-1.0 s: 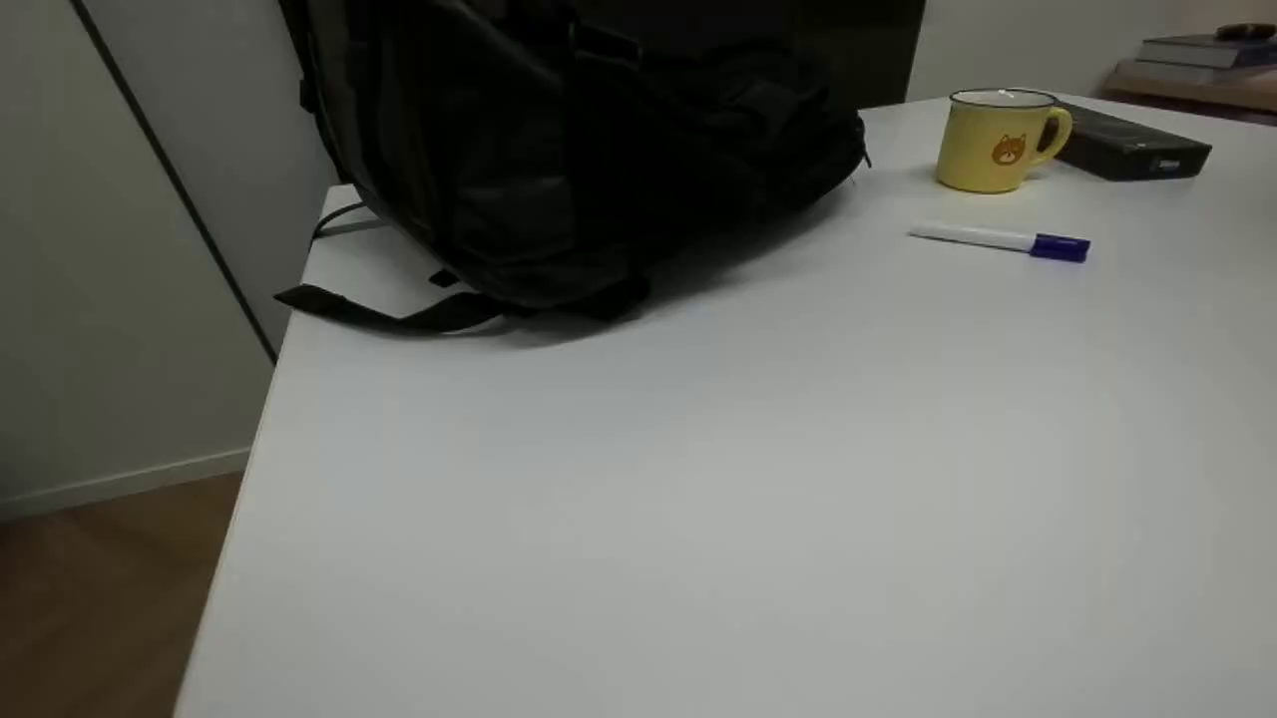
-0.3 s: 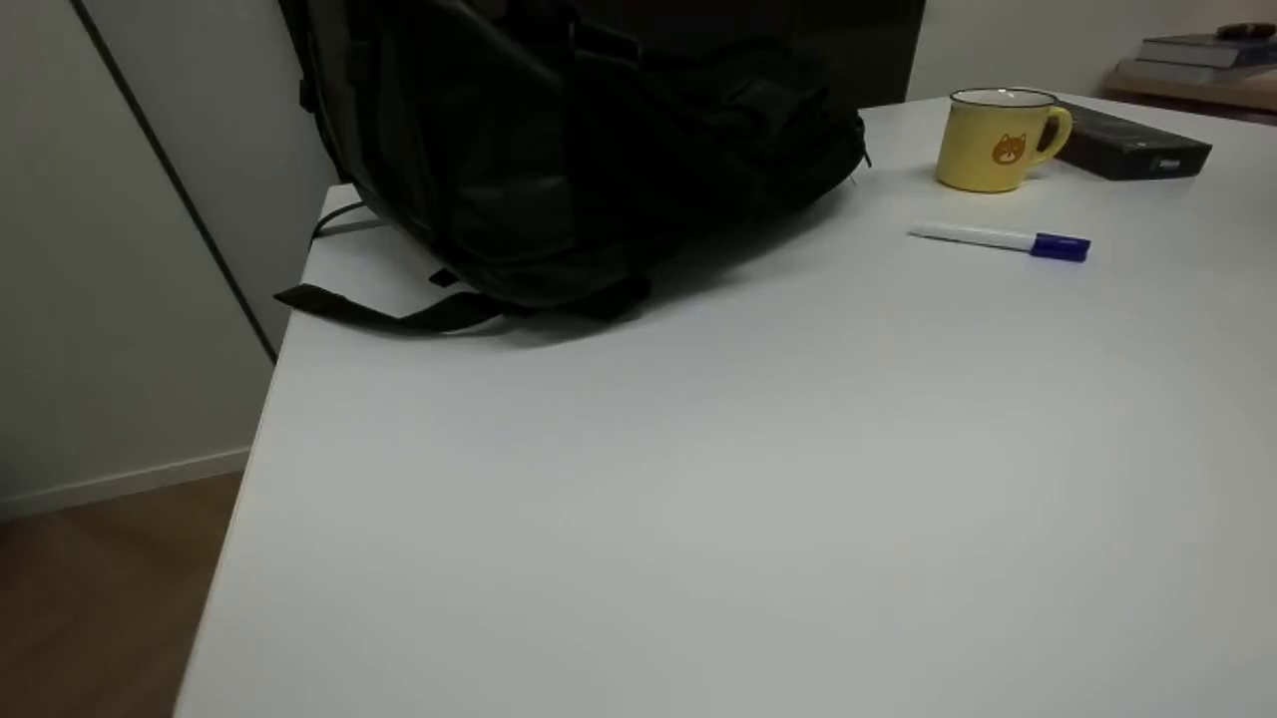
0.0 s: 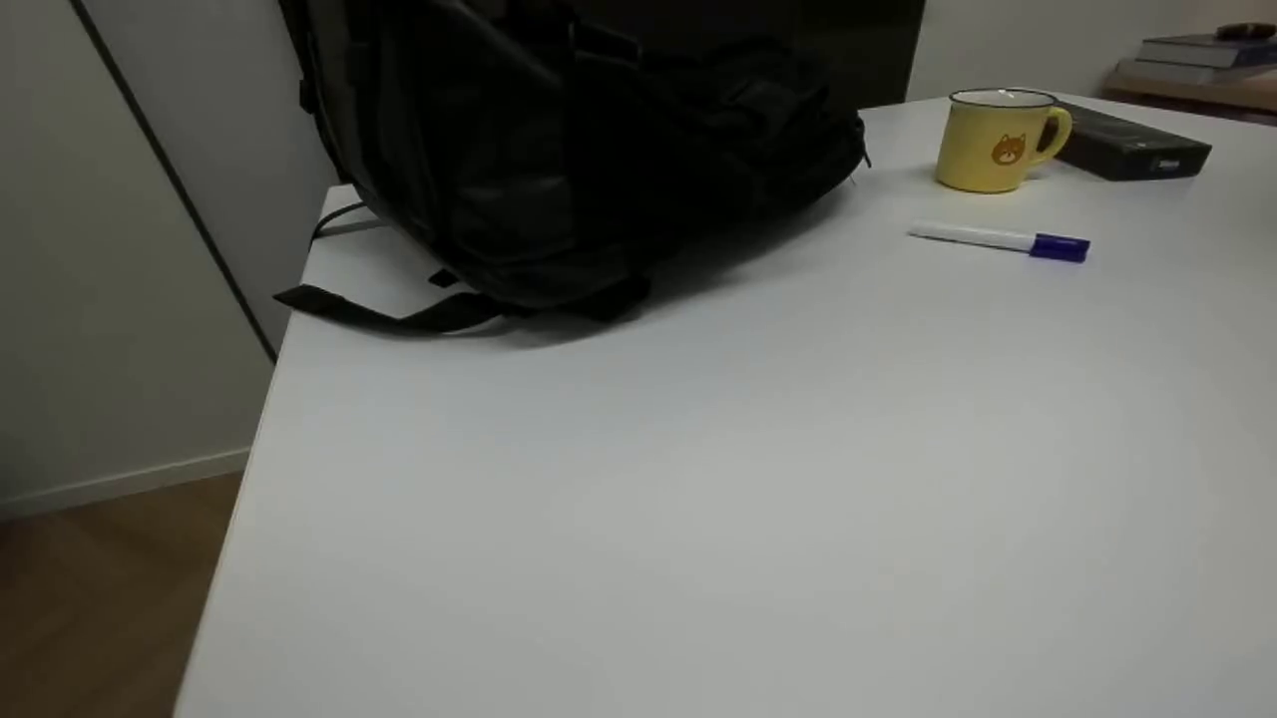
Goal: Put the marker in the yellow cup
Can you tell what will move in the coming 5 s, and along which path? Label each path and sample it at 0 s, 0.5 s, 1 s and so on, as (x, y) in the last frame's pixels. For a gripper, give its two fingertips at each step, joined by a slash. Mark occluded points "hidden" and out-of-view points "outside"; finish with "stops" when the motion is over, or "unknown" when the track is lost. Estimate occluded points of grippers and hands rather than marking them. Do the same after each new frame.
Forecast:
white marker with blue cap: (1000, 239) (1000, 239) (1000, 239) (1000, 239) (1000, 239) (1000, 239) (1000, 239) (1000, 236) (973, 170) (942, 91) (946, 37)
black robot gripper: outside outside (1157, 76)/(1133, 58) (1070, 127)/(1050, 102) (972, 202)/(962, 166) (940, 237)/(937, 197) (940, 257)/(942, 217) (938, 235)/(938, 223) (910, 163)/(912, 155) (878, 77)/(882, 71) (896, 20)/(902, 16)

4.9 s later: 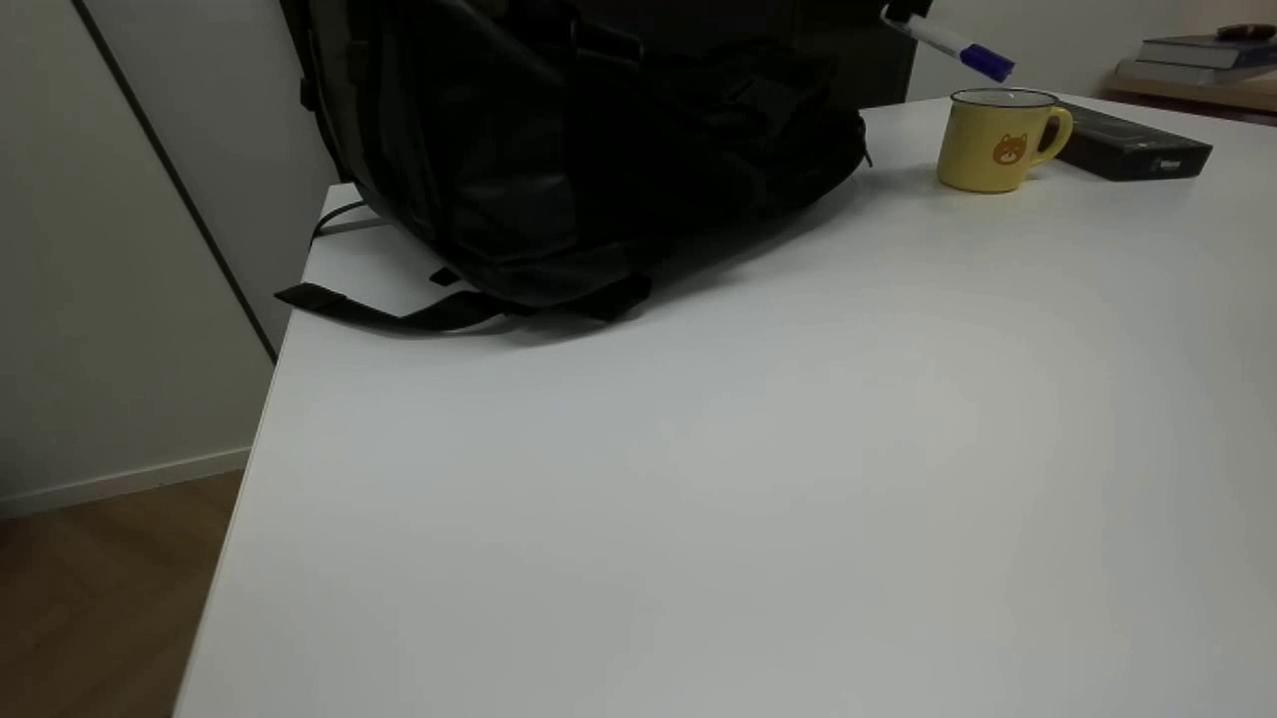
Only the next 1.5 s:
white marker with blue cap: (948, 42) (937, 6) (984, 22) (1014, 54)
black robot gripper: (896, 20)/(902, 16) outside outside (988, 18)/(1000, 14)

